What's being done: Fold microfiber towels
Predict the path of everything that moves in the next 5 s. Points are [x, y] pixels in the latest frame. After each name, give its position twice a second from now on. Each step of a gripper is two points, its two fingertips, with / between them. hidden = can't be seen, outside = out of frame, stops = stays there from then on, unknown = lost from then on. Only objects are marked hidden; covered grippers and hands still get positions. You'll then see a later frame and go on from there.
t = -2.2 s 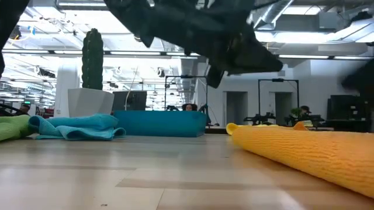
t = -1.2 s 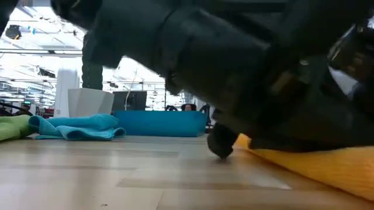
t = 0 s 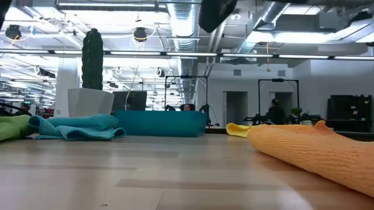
orange towel: [326, 153] [326, 153] [326, 153] [326, 153] [326, 153] [326, 153] [326, 153] [326, 153] [305, 142] [252, 112] [204, 77]
robot's right gripper: outside outside outside outside outside outside outside outside outside [271, 108]/[272, 109] [201, 45]/[202, 46]

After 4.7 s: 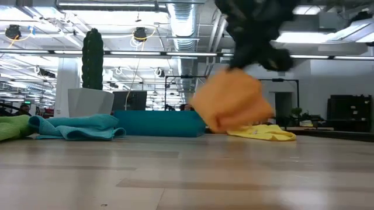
orange towel: [231, 100] [185, 61] [167, 84] [169, 96] [172, 97] [169, 114] [167, 117] [166, 117] [166, 118] [167, 119] [164, 109]
robot's right gripper: [229, 74]/[230, 75] [191, 47]/[192, 48] [166, 60]/[166, 60] [179, 95]/[179, 96] [179, 82]/[179, 83] [175, 105]/[173, 106] [169, 89]/[171, 92] [151, 95]/[153, 92] [155, 102]/[158, 102] [162, 110]/[165, 110] [153, 93]/[153, 93]

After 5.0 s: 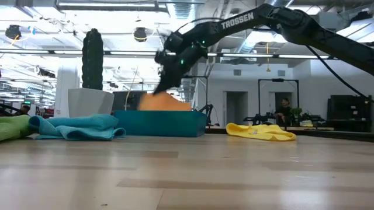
orange towel: [164, 109] [156, 112] [158, 114] [154, 116] [154, 116] [154, 116] [154, 113] [153, 106] [170, 111] [172, 119] [169, 120]
robot's left gripper: outside outside outside [121, 36]/[121, 36] [137, 40]/[137, 40] [135, 42]/[135, 42] [134, 45]/[134, 45] stops
robot's right gripper: [153, 93]/[153, 93] [153, 98]/[154, 99] [173, 96]/[176, 98] [182, 80]/[184, 87] [165, 99]/[168, 101] [167, 106]/[169, 107] [166, 123]/[167, 122] [166, 93]/[167, 94] [195, 112]/[195, 112] [194, 105]/[195, 106] [162, 91]/[163, 94]

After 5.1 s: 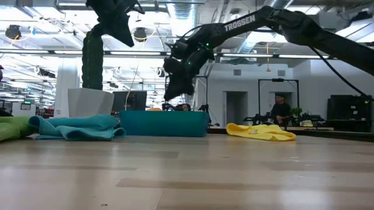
yellow towel: [260, 132] [260, 132] [260, 132] [260, 132] [260, 132] [260, 132] [260, 132] [252, 130] [237, 117] [230, 112] [225, 107]
robot's left gripper: [134, 46]/[134, 46] [164, 89]/[164, 89] [163, 118]/[163, 118] [163, 98]/[163, 98] [154, 45]/[155, 44] [151, 48]/[156, 39] [149, 64]/[154, 55] [157, 61]/[160, 52] [194, 58]/[195, 49] [216, 53]/[215, 47] [211, 60]/[208, 58]
robot's right gripper: [165, 96]/[166, 98] [193, 72]/[193, 72] [196, 116]/[196, 116] [197, 118]/[197, 118] [220, 69]/[220, 70] [264, 115]/[265, 117] [276, 141]/[273, 138] [253, 123]/[253, 123] [224, 86]/[224, 86] [217, 72]/[217, 72] [213, 61]/[213, 62]

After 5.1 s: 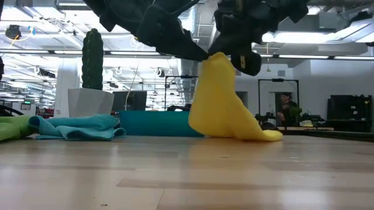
yellow towel: [223, 106] [220, 104] [217, 105] [211, 110] [204, 116] [207, 114] [205, 61] [245, 55] [248, 65] [250, 75] [246, 90]
robot's left gripper: [211, 60]/[208, 58] [214, 64]/[212, 64] [201, 74]/[201, 74] [185, 85]/[185, 85] [176, 90]/[176, 90] [176, 87]/[176, 87] outside outside outside [170, 34]/[170, 34] [140, 4]/[140, 4]
robot's right gripper: [208, 55]/[208, 56] [206, 50]/[206, 52] [229, 62]/[230, 65] [219, 115]/[217, 114] [212, 140]/[209, 138] [220, 105]/[220, 105] outside outside outside outside outside

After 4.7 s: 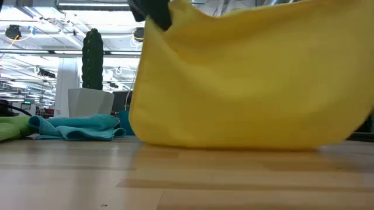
yellow towel: [251, 79] [242, 98] [232, 117] [224, 131] [221, 134] [222, 136] [226, 139] stops
robot's left gripper: [166, 31]/[166, 31] [147, 44]/[147, 44] [149, 107]/[149, 107] [152, 110]/[152, 110] [166, 109]/[166, 109] [156, 116]/[158, 117] [144, 129]/[156, 132] [145, 128]/[156, 131] [146, 117]/[156, 120] [189, 76]/[198, 64] [177, 126]/[178, 126]
robot's right gripper: outside outside [292, 74]/[292, 74] [275, 94]/[275, 94] [280, 115]/[280, 115] [279, 119]/[279, 119] [279, 119]/[279, 119] [278, 119]/[278, 119] [275, 114]/[277, 114] [258, 81]/[258, 84] [267, 121]/[267, 122]

